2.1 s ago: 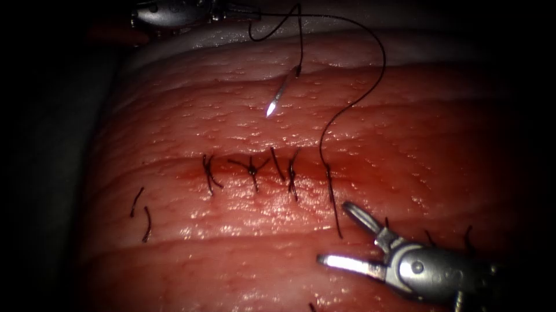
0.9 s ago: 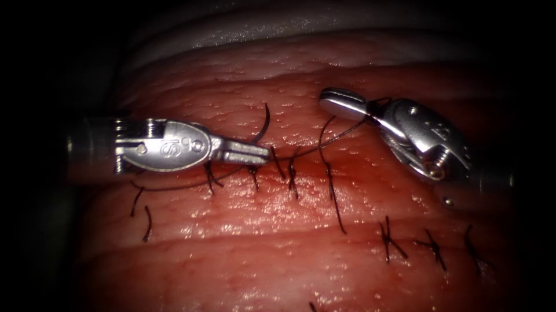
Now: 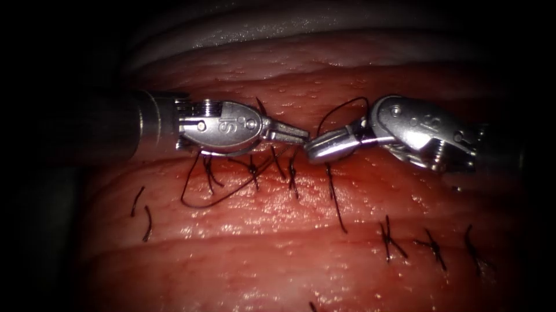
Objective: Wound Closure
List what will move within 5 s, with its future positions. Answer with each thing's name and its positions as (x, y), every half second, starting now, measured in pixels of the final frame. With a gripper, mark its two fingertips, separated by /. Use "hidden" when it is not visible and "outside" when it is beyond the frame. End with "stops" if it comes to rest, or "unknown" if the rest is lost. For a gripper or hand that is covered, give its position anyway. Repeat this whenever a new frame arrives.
curved suture needle: (251, 136) (251, 136) (251, 136) (251, 137) (251, 138) (242, 140) (209, 152) (183, 163) (190, 173) (205, 189) (201, 186)
long black suture thread: (282, 158) (287, 169) (289, 171) (290, 176) (272, 196) (242, 229) (255, 245) (265, 258) (267, 259) (275, 260) (273, 251)
curved black thread end: (341, 221) (341, 221) (341, 221) (337, 214) (330, 190) (326, 160) (326, 151) (325, 142) (319, 133) (321, 134) (329, 114)
left gripper: (308, 134)/(306, 142) (301, 138)/(299, 146) (300, 145)/(298, 154) (299, 162)/(296, 170) (284, 211)/(282, 220) (259, 275)/(257, 283) outside outside outside outside outside
right gripper: (306, 147)/(309, 158) (310, 184)/(346, 229) (311, 199)/(347, 238) (314, 207)/(337, 232) (318, 190)/(322, 199) (317, 159)/(321, 167) (319, 151)/(323, 160) (318, 143)/(322, 152) (311, 137)/(314, 145) (314, 140)/(318, 148) (317, 96)/(321, 131)

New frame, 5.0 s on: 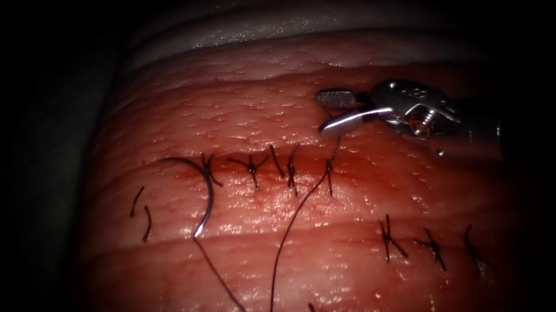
long black suture thread: (273, 251) (282, 238) (289, 222) (291, 193) (295, 197) (304, 211) (304, 212) (304, 212) (303, 212) (300, 207) (302, 170)
curved black thread end: (329, 114) (337, 119) (338, 119) (339, 119) (339, 119) (339, 119) (340, 119) (340, 119) (341, 119) (339, 117) (338, 127)
left gripper: outside (281, 311)/(272, 311) (291, 197)/(284, 208) (281, 131)/(276, 142) (299, 139)/(295, 148) (314, 182)/(309, 192) (316, 194)/(312, 204) (320, 193)/(315, 202) (317, 194)/(313, 204) (311, 186)/(306, 196) (299, 122)/(296, 131)
right gripper: (317, 96)/(321, 131) (367, 81)/(368, 124) (308, 138)/(308, 151) (286, 155)/(285, 164) (291, 131)/(287, 142) (313, 118)/(308, 127) (361, 81)/(322, 110) (353, 87)/(317, 112) (341, 98)/(316, 117) (326, 110)/(319, 118) (323, 121)/(320, 128)

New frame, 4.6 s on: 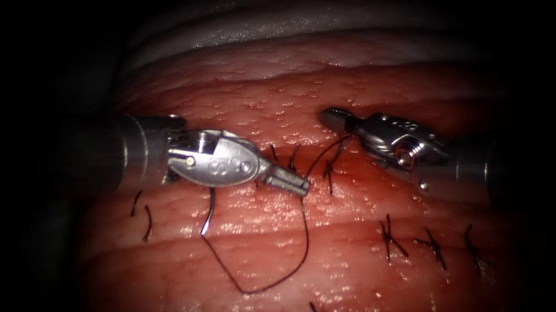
curved suture needle: (202, 187) (201, 182) (197, 180) (242, 211) (261, 174) (259, 158) (258, 158) (258, 156) (256, 150) (255, 144) (256, 143)
long black suture thread: (299, 205) (303, 161) (305, 110) (297, 79) (302, 74) (306, 74) (307, 73) (316, 69) (317, 66) (308, 61) (295, 63)
curved black thread end: (339, 117) (338, 130) (338, 146) (336, 162) (332, 181) (332, 198) (333, 200) (339, 201) stops
left gripper: (309, 184)/(305, 194) (296, 106)/(293, 116) (288, 41)/(285, 48) outside outside outside outside (244, 5)/(243, 12) (227, 14)/(226, 23) (230, 21)/(228, 33) (228, 22)/(227, 35)
right gripper: (323, 112)/(320, 118) (323, 124)/(320, 130) (328, 139)/(324, 146) (326, 154)/(322, 162) (322, 173)/(318, 181) (320, 191)/(317, 200) (327, 189)/(320, 205) (358, 161)/(335, 207) (368, 134)/(341, 172) (347, 126)/(318, 160) (326, 119)/(294, 150)

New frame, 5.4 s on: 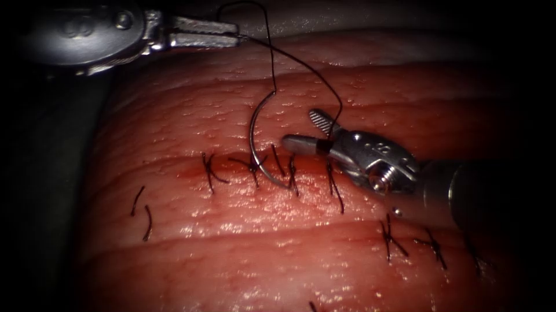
curved suture needle: (256, 144) (256, 144) (256, 143) (258, 150) (260, 154) (264, 140) (276, 113) (282, 96) stops
long black suture thread: (295, 63) (295, 63) (295, 37) (302, 28) (310, 29) (319, 25) (335, 23) (345, 22) stops
straight black thread offcut: (277, 161) (277, 161) (277, 161) (277, 161) (277, 161) (279, 156) (284, 143) (288, 135) stops
left gripper: (239, 29)/(237, 42) (239, 35)/(238, 48) (243, 15)/(243, 27) outside outside outside outside outside (248, 82)/(247, 169) (292, 136)/(292, 211) (339, 183)/(337, 229)
right gripper: (311, 111)/(283, 141) (305, 105)/(276, 134) (306, 104)/(281, 130) (355, 107)/(329, 136) (402, 113)/(374, 147) (397, 119)/(370, 153) (395, 121)/(368, 155) (393, 124)/(366, 158) (393, 128)/(366, 162) (401, 137)/(376, 175) (403, 141)/(378, 181)

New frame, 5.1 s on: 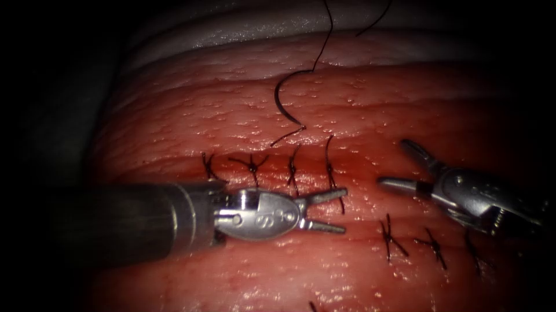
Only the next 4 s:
curved black thread end: (341, 202) (337, 204) (331, 198) (326, 194) (325, 196) (313, 203) (277, 222) (241, 241) (219, 252)
left gripper: (347, 191)/(345, 231) (343, 199)/(343, 206) (334, 192)/(334, 199) (328, 188)/(328, 196) (331, 192)/(331, 199) (311, 200)/(309, 214) (258, 221)/(250, 252) (204, 241)/(192, 289) (172, 254)/(156, 311)
right gripper: (403, 141)/(378, 182) (398, 144)/(374, 185) (345, 154)/(329, 200) (300, 154)/(291, 202) (286, 153)/(282, 183) (295, 160)/(290, 175) (324, 151)/(315, 180) (353, 142)/(340, 185) (371, 137)/(355, 188)

